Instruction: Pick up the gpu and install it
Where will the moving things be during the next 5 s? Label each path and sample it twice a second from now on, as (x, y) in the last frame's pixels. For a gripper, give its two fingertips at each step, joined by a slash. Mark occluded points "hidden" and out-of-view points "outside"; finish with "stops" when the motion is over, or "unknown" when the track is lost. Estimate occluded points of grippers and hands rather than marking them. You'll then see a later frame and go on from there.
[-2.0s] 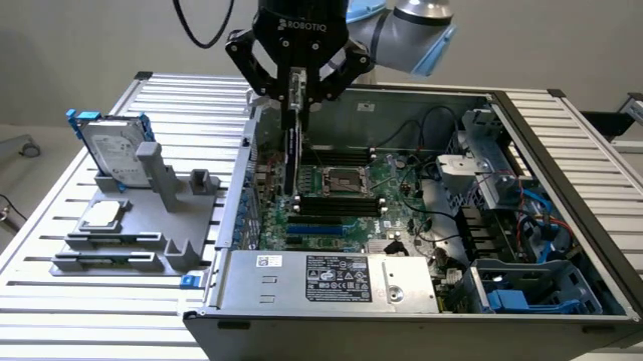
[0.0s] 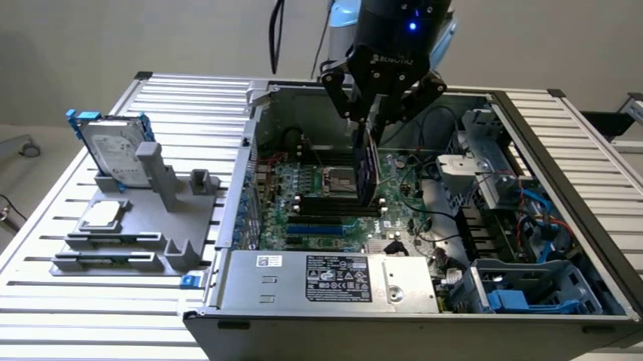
gripper: (370, 142)/(358, 141) (371, 142)/(358, 141) (371, 142)/(358, 141) (371, 142)/(358, 141) (372, 143)/(359, 143) (371, 145)/(359, 146) (371, 148)/(359, 149) (370, 150)/(359, 152) (370, 153)/(360, 156) (370, 155)/(360, 159) (369, 157)/(360, 161)

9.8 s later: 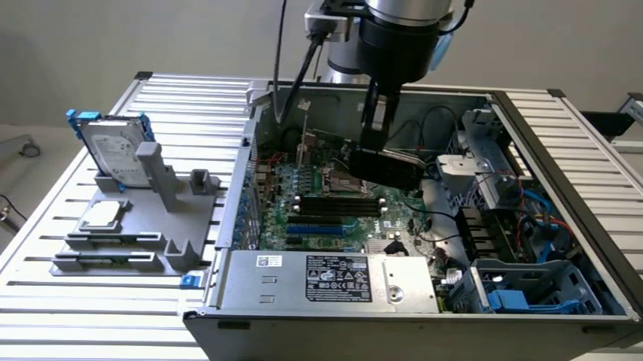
black graphics card: (363, 161) (363, 161) (365, 163) (368, 164) (361, 164) (355, 164) (345, 165) (334, 166) (329, 169) (329, 173) (328, 177)
gripper: (368, 151)/(366, 160) (367, 152)/(367, 160) (368, 153)/(369, 161) (373, 153)/(374, 162) (368, 150)/(370, 158) (359, 152)/(360, 160) (347, 154)/(348, 162) (335, 157)/(335, 165) (333, 158)/(334, 166) (333, 164)/(333, 172) (332, 167)/(333, 175)

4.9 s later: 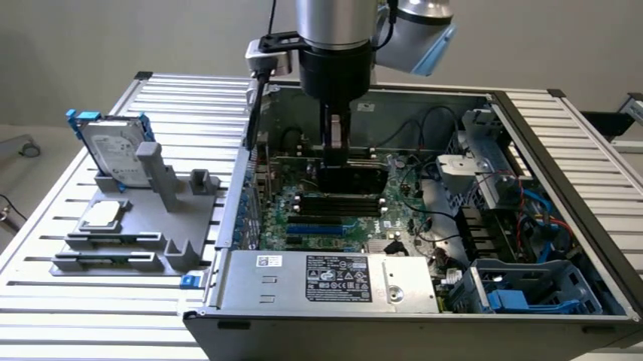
black graphics card: (329, 176) (327, 182) (326, 187) (324, 192) (323, 195) (323, 198) (322, 201) (321, 204) stops
gripper: (332, 166)/(333, 175) (332, 170)/(332, 178) (330, 175)/(331, 183) (328, 180)/(329, 188) (326, 185)/(326, 193) (324, 188)/(325, 197) (324, 191)/(325, 199) (324, 194)/(324, 202) (323, 196)/(324, 204) stops

